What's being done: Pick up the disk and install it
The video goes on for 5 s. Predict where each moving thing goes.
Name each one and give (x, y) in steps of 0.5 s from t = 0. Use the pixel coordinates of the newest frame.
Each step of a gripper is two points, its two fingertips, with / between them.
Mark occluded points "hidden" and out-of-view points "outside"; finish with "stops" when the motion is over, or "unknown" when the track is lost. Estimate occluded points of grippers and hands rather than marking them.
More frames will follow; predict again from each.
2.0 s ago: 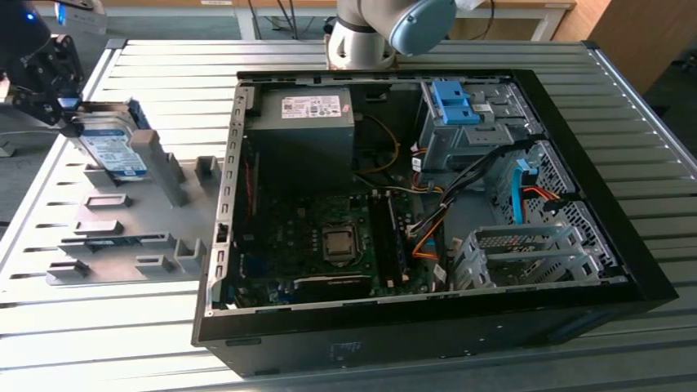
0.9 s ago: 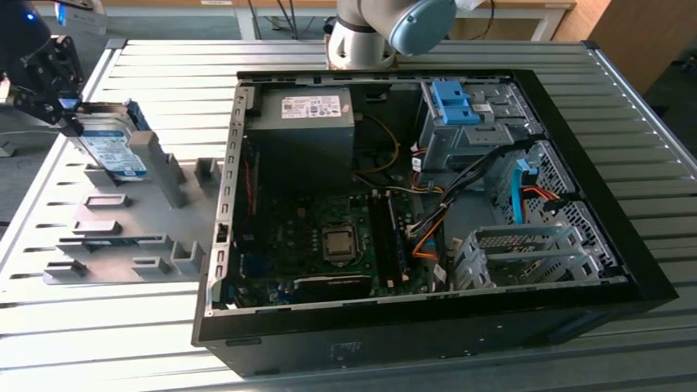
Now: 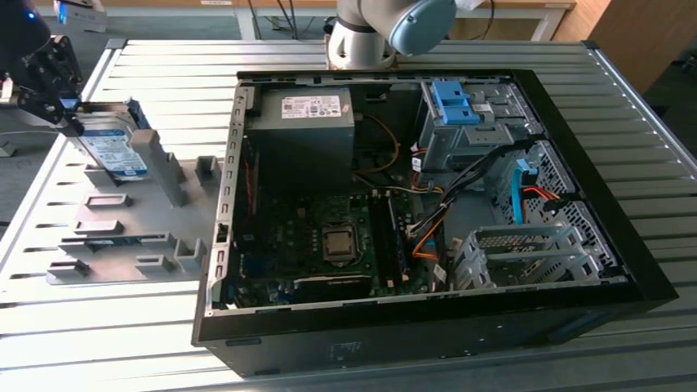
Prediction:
gripper: (85, 123)/(78, 137) (85, 123)/(78, 137) (85, 123)/(78, 137) (85, 123)/(78, 137) (84, 123)/(77, 137) (83, 121)/(76, 135) (82, 119)/(75, 133) (81, 117)/(73, 132) (79, 115)/(72, 130) (77, 113)/(70, 127) (76, 110)/(68, 125)

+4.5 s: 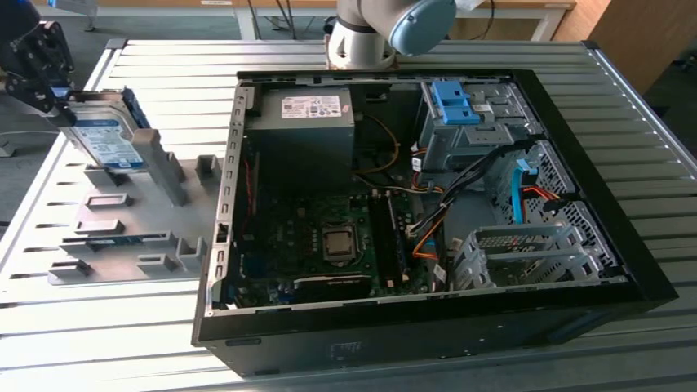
hard disk in blue caddy: (110, 132) (108, 129) (107, 127) (105, 125) (103, 122) (101, 119) (99, 116) (97, 113) (94, 110) (92, 106) (91, 105)
gripper: (77, 113)/(70, 127) (76, 110)/(68, 125) (73, 107)/(66, 122) (71, 104)/(63, 119) (68, 101)/(60, 115) (66, 97)/(58, 112) (63, 94)/(55, 109) (61, 91)/(52, 105) (58, 87)/(49, 101) (55, 83)/(46, 98) (55, 82)/(46, 97)

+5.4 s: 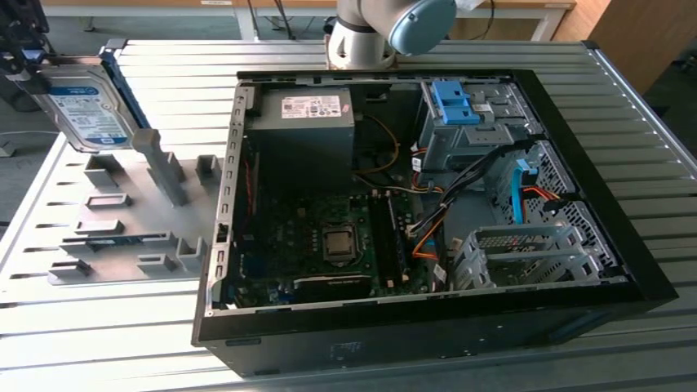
hard disk in blue caddy: (90, 105) (90, 103) (88, 101) (87, 99) (86, 97) (84, 95) (83, 93) (82, 90) (80, 87) (79, 85) (77, 82)
gripper: (54, 81)/(45, 96) (53, 80)/(44, 94) (52, 78)/(43, 93) (50, 76)/(41, 91) (49, 74)/(39, 89) (47, 71)/(37, 85) (45, 68)/(35, 83) (42, 65)/(32, 80) (40, 62)/(30, 77) (38, 60)/(28, 74) (36, 57)/(26, 72)

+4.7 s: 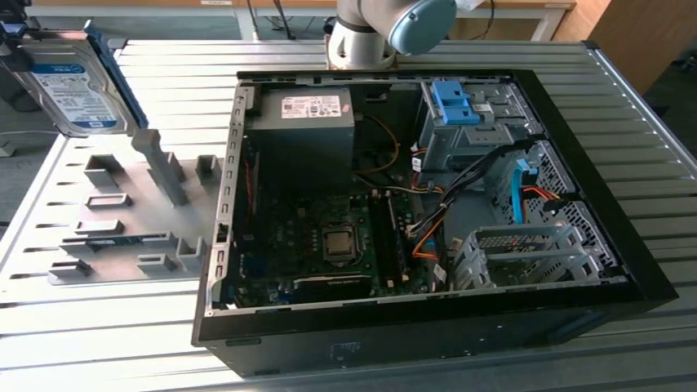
hard disk in blue caddy: (78, 84) (77, 81) (76, 79) (74, 77) (72, 74) (70, 72) (69, 69) (67, 66) (65, 64) (63, 61) (61, 59)
gripper: (38, 59)/(27, 73) (36, 56)/(25, 71) (34, 54)/(23, 68) (32, 51)/(21, 66) (30, 48)/(19, 63) (28, 45)/(17, 60) (25, 42)/(14, 57) (23, 39)/(12, 54) (21, 36)/(9, 51) (19, 33)/(7, 48) (16, 30)/(4, 44)

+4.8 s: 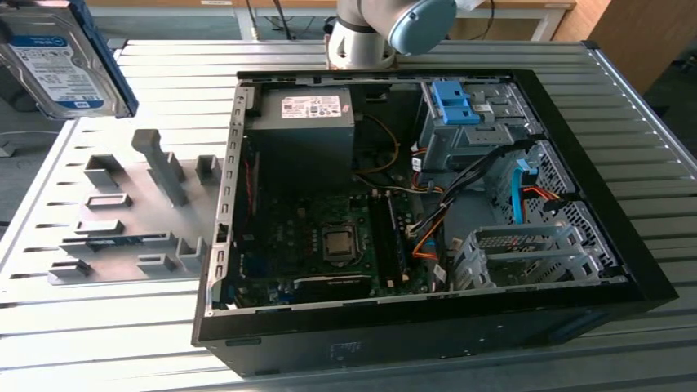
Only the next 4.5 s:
hard disk in blue caddy: (62, 60) (60, 57) (59, 55) (57, 52) (55, 50) (52, 45) (49, 41) (46, 36) (43, 32) (40, 27)
gripper: (17, 31)/(5, 46) (15, 28)/(3, 43) (13, 25)/(0, 40) (11, 23)/outside (9, 20)/outside (6, 16)/outside (1, 10)/outside outside outside outside

